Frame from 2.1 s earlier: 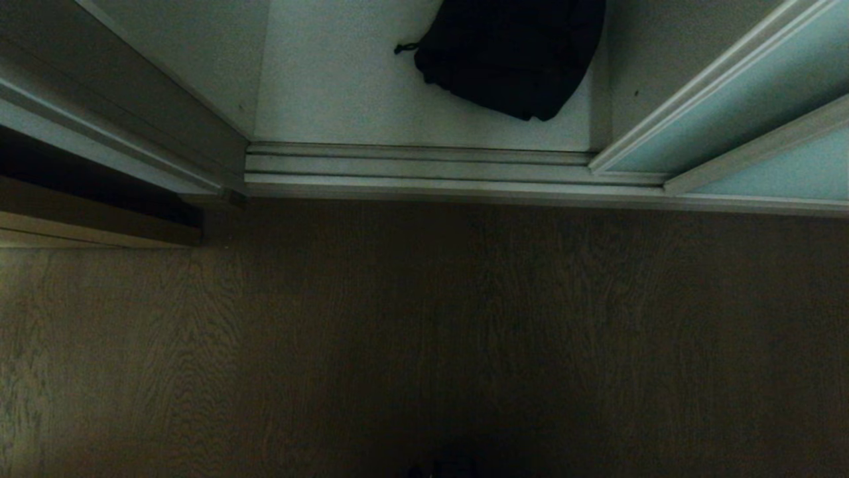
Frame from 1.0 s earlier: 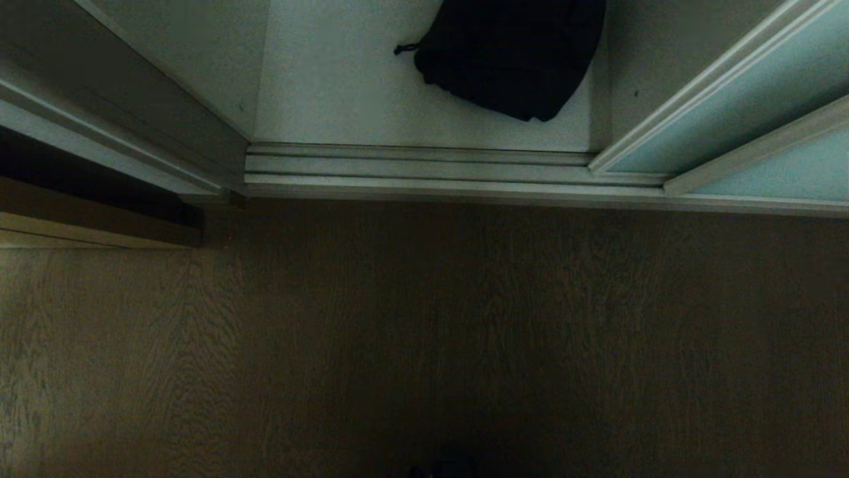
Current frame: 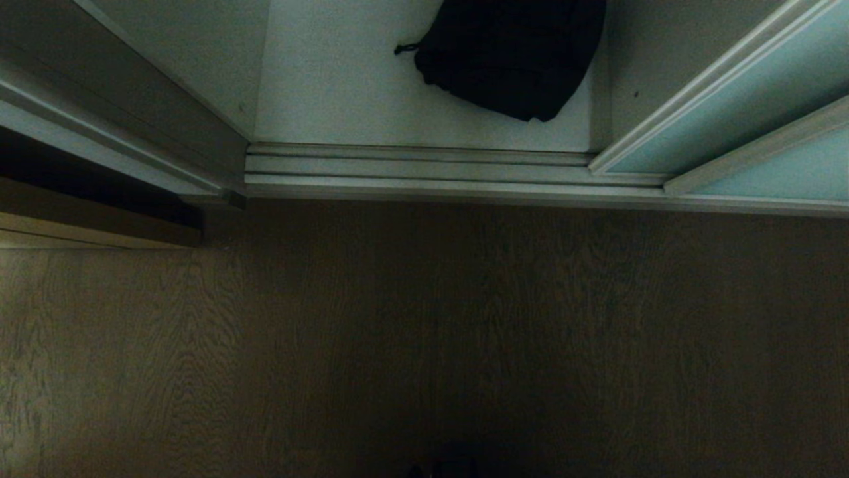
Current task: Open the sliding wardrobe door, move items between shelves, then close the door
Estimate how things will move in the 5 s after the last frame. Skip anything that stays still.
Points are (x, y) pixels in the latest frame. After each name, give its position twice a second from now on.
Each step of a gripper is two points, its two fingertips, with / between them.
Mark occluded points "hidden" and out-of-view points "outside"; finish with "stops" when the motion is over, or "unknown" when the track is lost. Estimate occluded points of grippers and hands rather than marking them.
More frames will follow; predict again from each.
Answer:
frosted glass sliding wardrobe door: (788, 165) (784, 173) (779, 181) (775, 188) (772, 190) (768, 191) (762, 191) stops

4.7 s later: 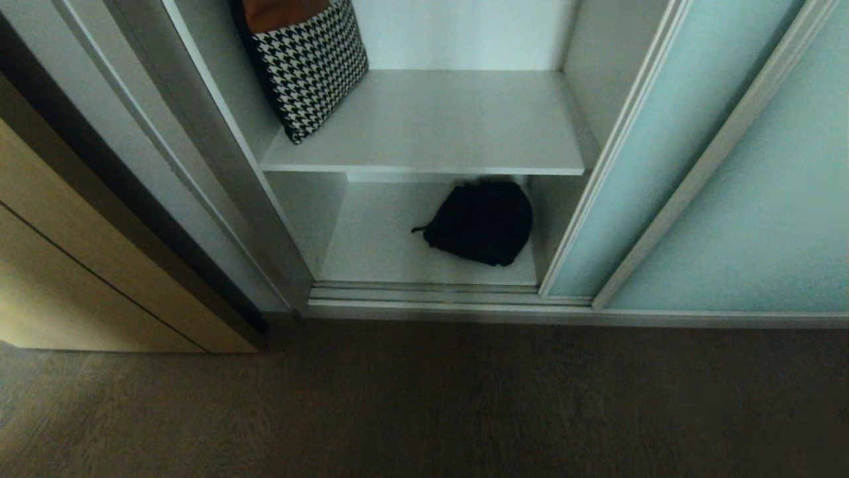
right gripper: outside outside outside outside outside outside (845, 92)/(845, 96) (819, 96)/(818, 101) (812, 95)/(811, 100) (807, 101)/(806, 106) (796, 106)/(794, 112)

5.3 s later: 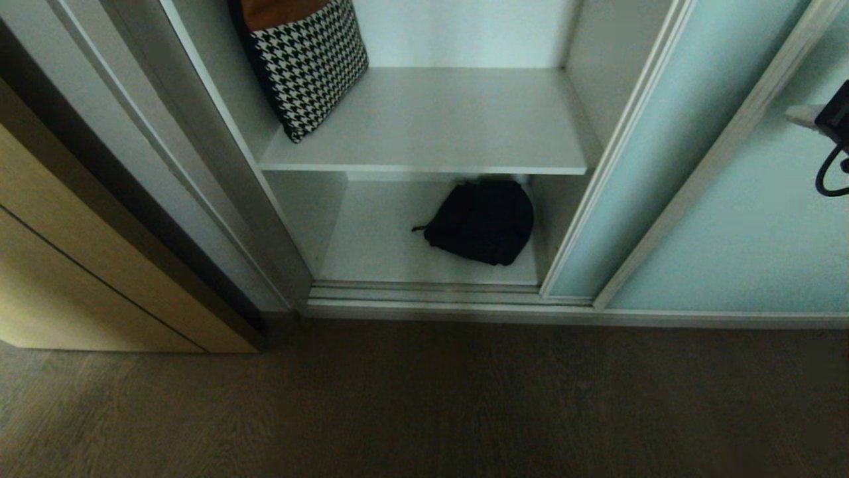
frosted glass sliding wardrobe door: (757, 190) (757, 190) (757, 190) (757, 190) (757, 190) (757, 190) (756, 189) (746, 182) (732, 174) (712, 166) (696, 160)
right gripper: (788, 110)/(787, 116) (771, 114)/(770, 119) (783, 110)/(781, 116) (779, 114)/(777, 119) (760, 122)/(759, 128) (754, 123)/(752, 129) (751, 122)/(750, 127) (702, 128)/(701, 133) (654, 134)/(653, 140) (624, 136)/(623, 143) (615, 144)/(614, 153)

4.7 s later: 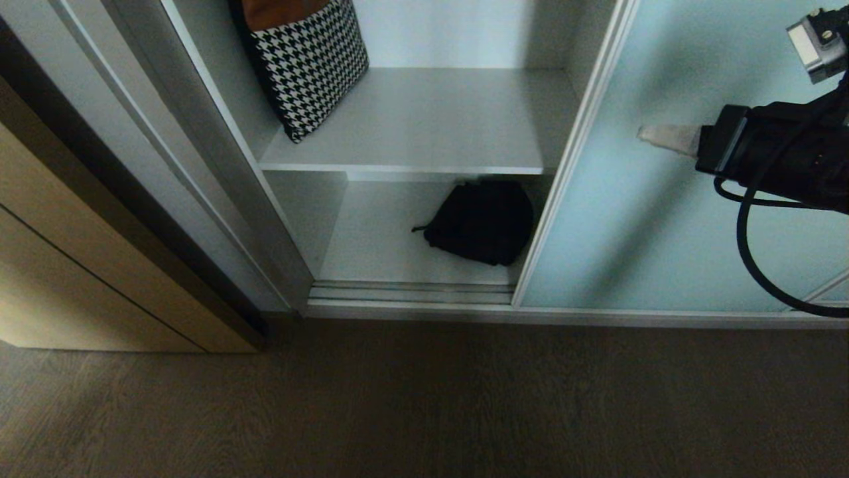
frosted glass sliding wardrobe door: (703, 162) (689, 158) (683, 157) (683, 157) (683, 157) (683, 157) (683, 157) (683, 157) (682, 156) (671, 155) (652, 151)
right gripper: (641, 129)/(639, 137) (594, 156)/(593, 165) (568, 169)/(566, 177) (548, 149)/(547, 157) (549, 134)/(547, 142) (551, 131)/(549, 137) (552, 126)/(550, 133) (551, 127)/(550, 134) (547, 127)/(546, 134) (521, 130)/(520, 137) (467, 143)/(466, 149)

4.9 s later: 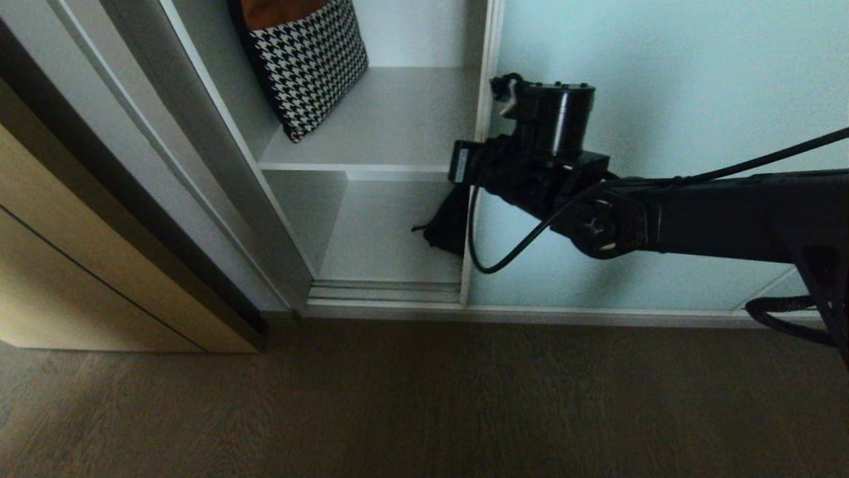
frosted glass sliding wardrobe door: (654, 151) (641, 149) (634, 148) (632, 147) (631, 147) (631, 147) (631, 147) (631, 147) (631, 147) (631, 147) (633, 155)
right gripper: (467, 143)/(466, 150) (468, 139)/(467, 146) (594, 120)/(592, 127) outside outside outside outside outside outside outside outside

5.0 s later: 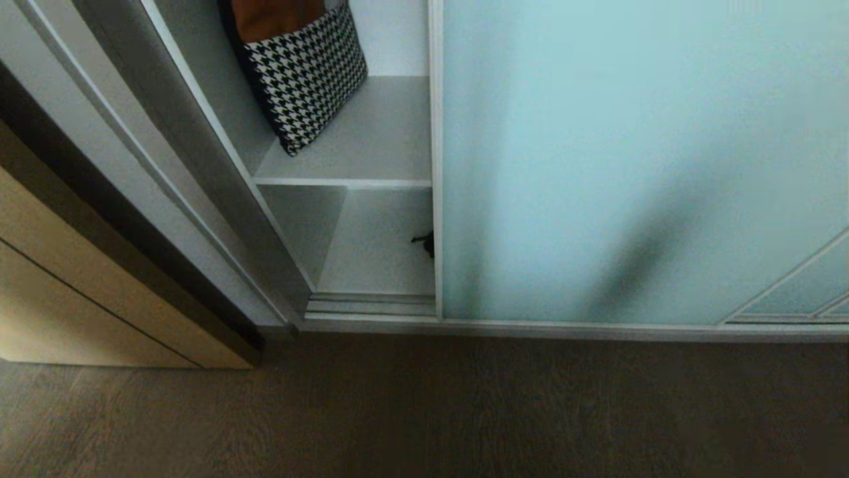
frosted glass sliding wardrobe door: (633, 155) (637, 173) (637, 174) (637, 174) (637, 174) (637, 174) (637, 174) (637, 174) (637, 174) (633, 172) (618, 168)
left gripper: outside outside outside outside outside outside outside (484, 1)/(486, 9) (496, 19)/(498, 29) (472, 21)/(474, 32) (416, 8)/(417, 17)

